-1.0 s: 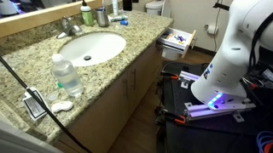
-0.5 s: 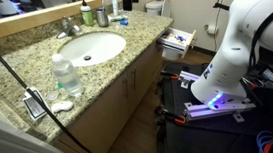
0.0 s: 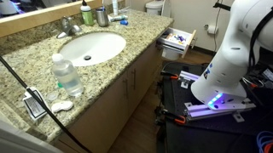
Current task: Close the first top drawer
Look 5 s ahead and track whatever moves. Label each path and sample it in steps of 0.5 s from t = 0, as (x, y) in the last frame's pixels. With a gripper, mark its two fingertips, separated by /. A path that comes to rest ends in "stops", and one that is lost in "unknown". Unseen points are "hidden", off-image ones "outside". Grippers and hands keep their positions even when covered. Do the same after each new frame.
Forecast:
black two-finger gripper: outside outside outside outside (176, 7)/(191, 3) (180, 15)/(194, 10) (184, 21)/(197, 17) (190, 24)/(204, 21) (197, 26)/(210, 26) (195, 33)/(208, 33) (197, 33)/(210, 32)

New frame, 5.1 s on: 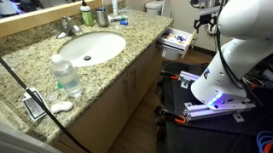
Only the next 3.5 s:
white drawer with wooden front: (177, 41) (177, 41) (177, 41) (175, 40) (170, 39) (165, 38) (161, 38) (158, 37)
black two-finger gripper: (198, 33)/(211, 31) (197, 34)/(210, 32) (197, 34)/(210, 32) (194, 35)/(207, 33) (187, 35)/(199, 35) (180, 35)/(192, 38) (176, 35)/(186, 39) (171, 35)/(180, 40)

